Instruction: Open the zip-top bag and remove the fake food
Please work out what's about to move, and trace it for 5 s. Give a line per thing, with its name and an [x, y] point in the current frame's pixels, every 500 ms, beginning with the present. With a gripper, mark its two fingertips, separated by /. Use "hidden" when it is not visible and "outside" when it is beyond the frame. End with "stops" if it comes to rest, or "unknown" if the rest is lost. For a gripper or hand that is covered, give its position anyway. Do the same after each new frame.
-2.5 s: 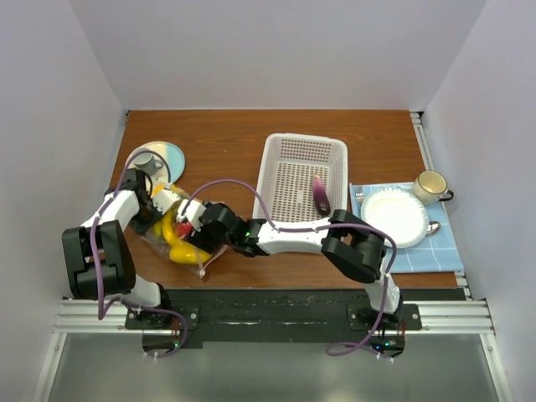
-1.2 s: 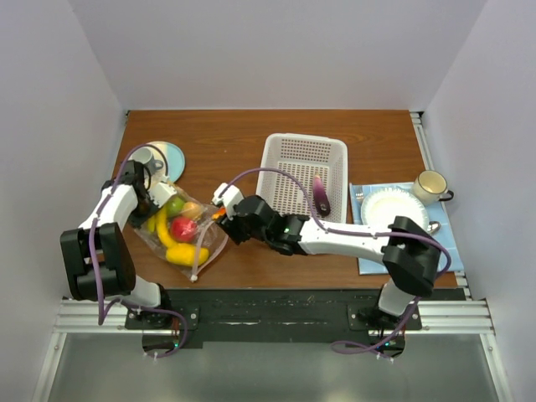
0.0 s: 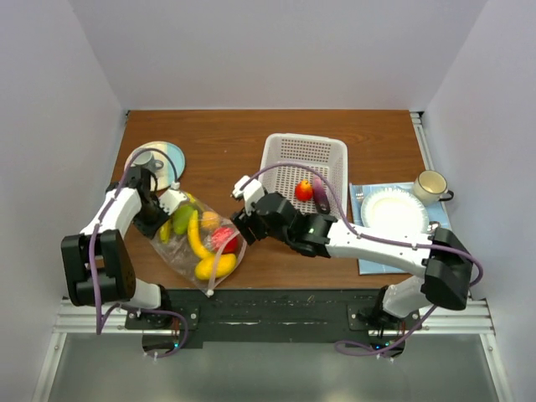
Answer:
clear zip-top bag: [201, 240] [190, 241] [190, 239] [190, 234] [187, 232] [186, 232] [187, 231] [192, 232] [195, 229] [196, 230] [194, 236]
yellow mango: [215, 266] [208, 270] [208, 269] [208, 267] [206, 265] [208, 265] [212, 265] [216, 264] [246, 224] [275, 186] hidden
single yellow banana: [197, 235] [193, 239] [193, 237] [194, 234] [195, 231] [194, 232] [196, 234] [201, 232] [201, 240] [204, 252] [212, 261]
red apple: [224, 240] [212, 243] hidden hidden hidden hidden hidden [221, 229] [217, 230] [214, 234] [218, 242]
green pear: [183, 218] [183, 219] [185, 217] [188, 213] [188, 211] [186, 213] [185, 218] [190, 214] [190, 208] [190, 207] [193, 217]
yellow banana bunch: [174, 214] [175, 213] [177, 211] [179, 207] [178, 202] [178, 202] [181, 202] [184, 201] [182, 195] [179, 195] [179, 205]
robot's left gripper: [152, 237]/[152, 237] [146, 238]/[146, 238] [147, 237]/[147, 237] [147, 224]/[165, 239] [153, 211]/[168, 217] [166, 216]/[167, 217] [161, 213]/[168, 218] [168, 215]/[168, 215] [154, 208]/[154, 208] [166, 203]/[166, 203] [162, 219]/[162, 219]
robot's right gripper: [239, 226]/[254, 210] [228, 266]/[239, 241] [212, 277]/[217, 250] [206, 279]/[211, 258] [206, 277]/[210, 258] [207, 278]/[211, 259] [213, 276]/[218, 258] [214, 276]/[220, 258] [246, 239]/[256, 222] [276, 198]/[297, 186] [248, 223]/[269, 200]

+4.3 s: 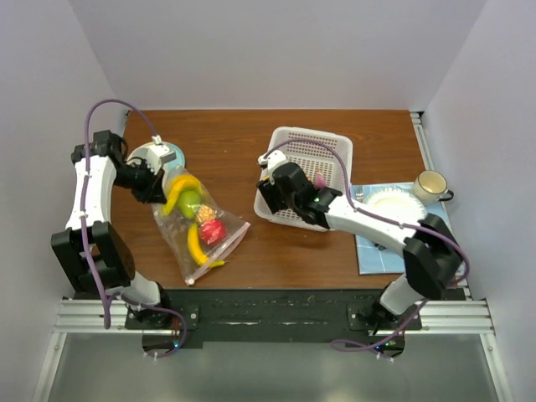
clear zip-top bag: [196, 227] [195, 236] [191, 237] [188, 237] [189, 233] stops
white plastic basket: [305, 178] [305, 178] [305, 178] [305, 178] [305, 178] [305, 178] [305, 178] [305, 178] [312, 170] stops
purple eggplant: [322, 191] [322, 191] [322, 191] [322, 191] [322, 191] [322, 191] [323, 190] [323, 189] [331, 179] stops
small red-orange pear: hidden hidden [298, 177] [298, 177] [298, 177] [298, 177] [305, 172] [315, 165] [314, 161] stops
yellow mango: [275, 186] hidden [311, 210] [311, 210] [311, 210] [311, 209] hidden hidden [314, 200] stops
single yellow banana: [199, 248] [212, 260] [212, 261] [211, 258] [214, 252] [231, 217] [264, 188] [289, 177] [299, 171] stops
red apple: [212, 231] [218, 241] [218, 243] hidden hidden [205, 231] [199, 239] stops
green pear: [189, 203] [192, 215] [193, 218] [192, 216] stops
yellow banana bunch: [179, 190] [179, 203] [178, 207] [178, 207] [178, 205] [174, 200] stops
robot's left gripper: [166, 201]/[166, 201] [163, 214]/[163, 214] [160, 220]/[160, 220] [160, 219]/[160, 219] [160, 219]/[160, 219] [157, 210]/[157, 210] stops
robot's right gripper: [270, 199]/[286, 187] [275, 203]/[300, 188] [231, 268]/[240, 245] [209, 278]/[217, 255] [213, 276]/[217, 263] [242, 242]/[246, 232] [273, 186]/[298, 172] [242, 216]/[259, 197] [240, 262]/[258, 239] [219, 260]/[232, 236] [220, 259]/[229, 242]

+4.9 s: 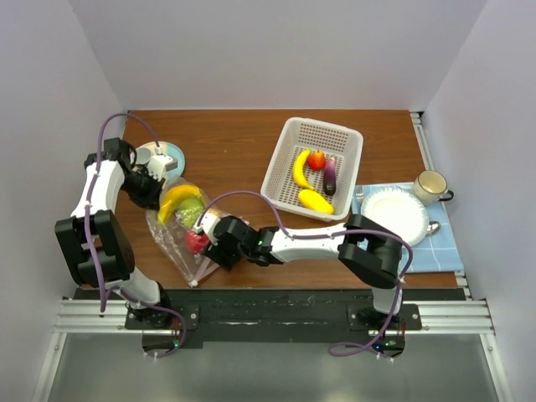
white plastic basket: [312, 169] [312, 169] [312, 169] [312, 169] [312, 169] [312, 169] [312, 169] [306, 187] [304, 193] [301, 197] [301, 197]
purple eggplant: [330, 176] [330, 176] [330, 176] [330, 176] [330, 176] [330, 176] [330, 176] [326, 188] [322, 192] stops
small red-orange pear: [316, 160] [316, 160] [316, 160] [316, 160] [316, 160] [316, 160] [319, 161] [310, 175] [303, 182] [297, 188] [297, 188]
yellow mango: [316, 202] [317, 199] [317, 199] [317, 199] [317, 199] [317, 199] [317, 202] hidden hidden [309, 224] [309, 225]
single yellow banana: [300, 171] [300, 171] [300, 171] [300, 171] [300, 171] [300, 171] [303, 169] [299, 183] [294, 190] [289, 196] [289, 196]
red apple: [197, 240] [197, 240] [191, 237] [191, 240] [213, 236] [264, 187] hidden hidden hidden [278, 213] [278, 213]
small orange fruit: [212, 219] [212, 220] hidden hidden [208, 223] [209, 223] [209, 225] [216, 228] stops
green pear: [190, 212] [190, 212] [192, 210] [197, 210] [194, 213] [192, 216] [191, 215] [197, 223] stops
robot's left gripper: [159, 208]/[159, 208] [159, 209]/[159, 209] [160, 212]/[160, 212] [171, 219]/[171, 219] [170, 218]/[170, 218] [163, 200]/[163, 200] [166, 197]/[166, 197] [169, 205]/[169, 205] [170, 210]/[170, 210] [166, 215]/[166, 215] [166, 215]/[166, 215]
robot's right gripper: [218, 259]/[228, 241] [217, 258]/[226, 243] [190, 249]/[205, 224] [192, 257]/[205, 232] [210, 254]/[220, 236] [254, 208]/[271, 194] [282, 183]/[308, 174] [276, 212]/[293, 203] [263, 197]/[290, 183] [237, 249]/[238, 247] [216, 263]/[225, 244]

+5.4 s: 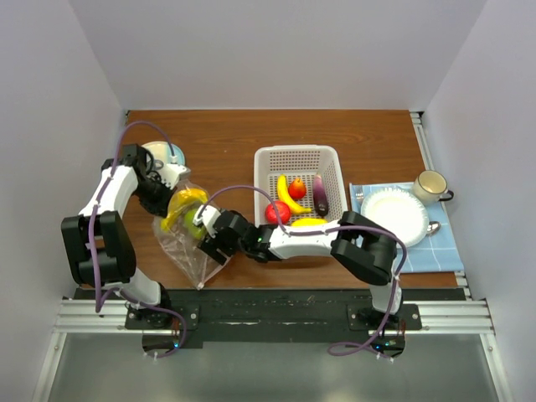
clear zip-top bag: [193, 233] [193, 230] [195, 232] [200, 233] [207, 231] [201, 239] [194, 245] [192, 243] [189, 233] stops
small orange fruit: hidden hidden hidden [280, 186] hidden hidden [310, 207] stops
green pear: [195, 223] [193, 220] [195, 222] [198, 223] [204, 225] [200, 232] [193, 235] [190, 232] [188, 229] hidden [191, 232]
robot's left gripper: [166, 216]/[166, 216] [166, 219]/[166, 219] [166, 221]/[166, 221] [166, 219]/[166, 219] [177, 205]/[177, 205] [171, 228]/[171, 228] [162, 228]/[162, 228] [163, 228]/[163, 228] [166, 233]/[166, 233] stops
robot's right gripper: [211, 251]/[224, 230] [206, 237]/[220, 217] [216, 239]/[226, 225] [247, 213]/[261, 200] [277, 207]/[304, 194] [250, 228]/[252, 225] [230, 254]/[235, 246] [209, 262]/[217, 246] [183, 241]/[199, 217] [183, 237]/[197, 217] [199, 250]/[213, 230]

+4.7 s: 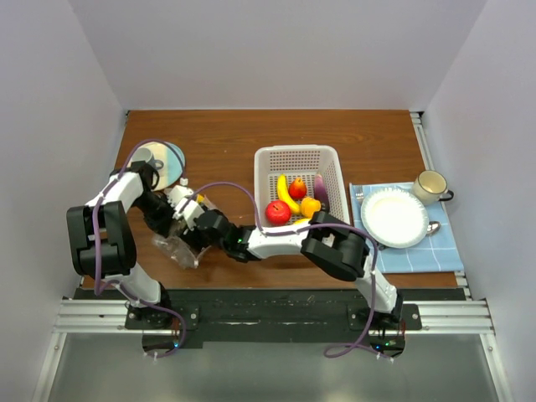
clear zip-top bag: [186, 229] [190, 233] [192, 237] [196, 234] [201, 225] [203, 225] [200, 233] [195, 233] [188, 228] stops
small red-orange pear: [297, 188] [297, 188] [297, 188] [297, 188] [302, 178] [308, 171] [312, 170] stops
small orange fruit: [310, 207] [310, 207] [310, 207] [310, 207] hidden hidden [304, 216] stops
green pear: hidden [191, 232] [202, 236] [232, 223] [274, 201] [301, 191] [305, 194] stops
yellow banana bunch: [183, 207] [186, 207] [186, 207] [188, 205] [191, 201] [194, 202] [195, 207] [191, 206] [186, 205] stops
robot's left gripper: [168, 236]/[168, 236] [168, 237]/[168, 237] [167, 237]/[167, 237] [164, 228]/[164, 228] [167, 217]/[167, 217] [170, 214]/[170, 214] [170, 222]/[170, 222] [169, 225]/[169, 225] stops
robot's right gripper: [188, 236]/[199, 221] [196, 249]/[211, 230] [206, 246]/[211, 238] [240, 234]/[248, 226] [285, 207]/[313, 198] [253, 224]/[273, 210] [234, 238]/[238, 234] [207, 245]/[227, 225] [195, 230]/[215, 212] [213, 226]/[217, 222] [203, 230]/[223, 215]

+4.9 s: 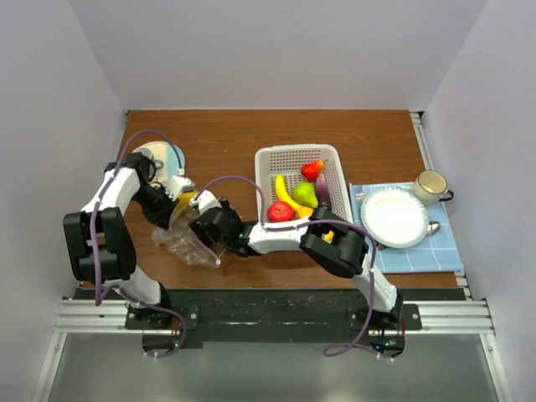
clear zip-top bag: [189, 229] [189, 223] [188, 224] [189, 226] [200, 229] [202, 225] [198, 232] [185, 249] [181, 251] [173, 248] [173, 248]
yellow banana bunch: [186, 204] [183, 205] [184, 205] [186, 205] [199, 213] [214, 211] [231, 210] [239, 241] [244, 251] [254, 251] [262, 253]
robot's left gripper: [168, 227]/[168, 227] [167, 227]/[167, 227] [166, 227]/[166, 227] [166, 229]/[166, 229] [168, 228]/[168, 228] [169, 228]/[169, 228] [168, 231]/[168, 231] [160, 227]/[160, 227] [159, 227]/[159, 227] [148, 231]/[148, 231] [148, 231]/[148, 231]
robot's right gripper: [204, 230]/[224, 215] [194, 220]/[209, 209] [201, 212]/[207, 208] [206, 212]/[206, 212] [232, 221]/[233, 221] [247, 226]/[248, 225] [257, 223]/[259, 221] [296, 190]/[301, 188] [232, 229]/[252, 205] [219, 264]/[233, 239] [222, 255]/[238, 229]

